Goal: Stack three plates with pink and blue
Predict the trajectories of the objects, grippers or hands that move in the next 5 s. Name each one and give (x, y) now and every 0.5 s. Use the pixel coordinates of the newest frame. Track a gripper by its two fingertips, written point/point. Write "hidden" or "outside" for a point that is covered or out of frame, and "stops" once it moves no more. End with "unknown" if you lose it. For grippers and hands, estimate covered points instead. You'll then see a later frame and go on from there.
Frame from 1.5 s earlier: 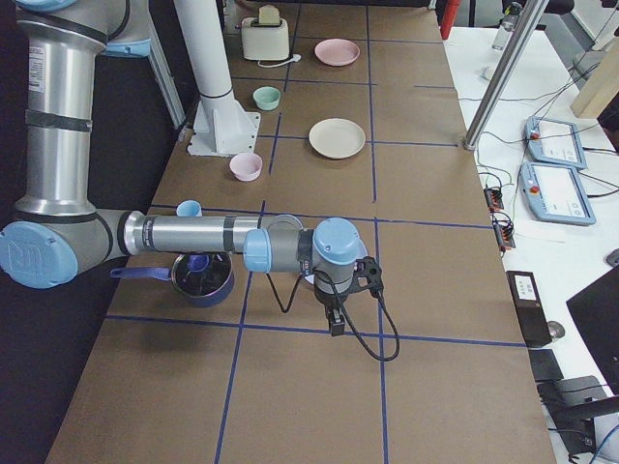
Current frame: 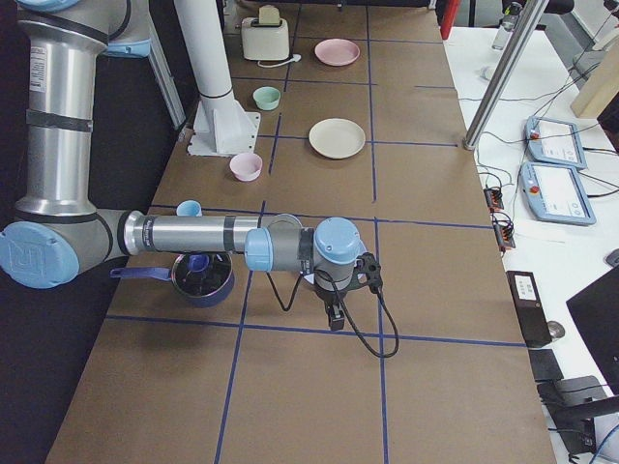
pink plate: (337, 52) (337, 52) (337, 52) (335, 56) (343, 65) (356, 77) (348, 100) (339, 123) (335, 135) stops
robot's left gripper: (344, 6)/(340, 12) (343, 33)/(342, 41) (340, 41)/(340, 48) (337, 47)/(337, 47) (343, 48)/(343, 48) (353, 73)/(353, 73) (345, 104)/(345, 104) (335, 118)/(335, 118) (333, 117)/(334, 120) (352, 85)/(351, 91) (366, 31)/(362, 39)

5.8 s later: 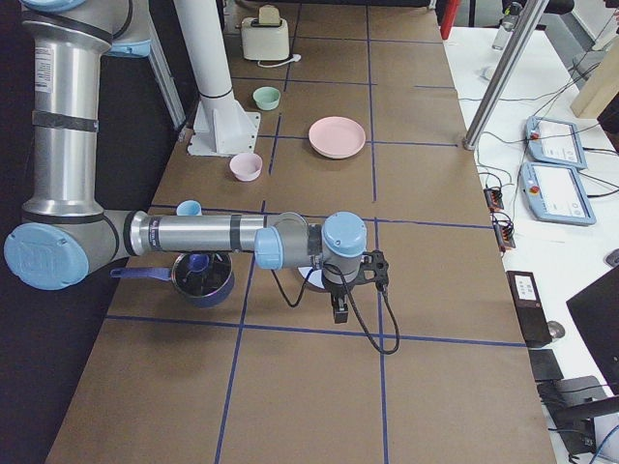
blue plate: (332, 257) (332, 257) (332, 257) (332, 257) (332, 257) (344, 227) (356, 187) (358, 153) (343, 134) stops
robot's right gripper: (334, 283)/(338, 316) (339, 284)/(338, 315) (333, 278)/(332, 306) (330, 279)/(329, 305) (332, 287)/(332, 290) (338, 266)/(338, 267) (359, 206)/(359, 208) (349, 157)/(349, 158) (335, 149)/(334, 150) (333, 148)/(332, 152) (353, 149)/(350, 168)

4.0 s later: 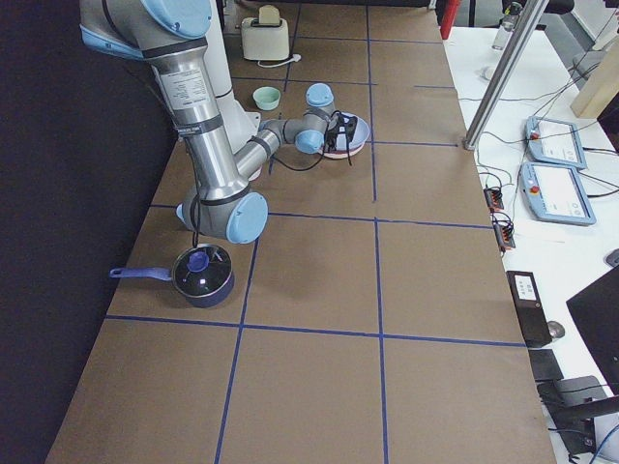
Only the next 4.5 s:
robot's right gripper: (334, 149)/(334, 150) (333, 147)/(332, 152) (356, 150)/(353, 170) (380, 191)/(385, 214) (351, 263)/(361, 293) (317, 296)/(322, 330) stops

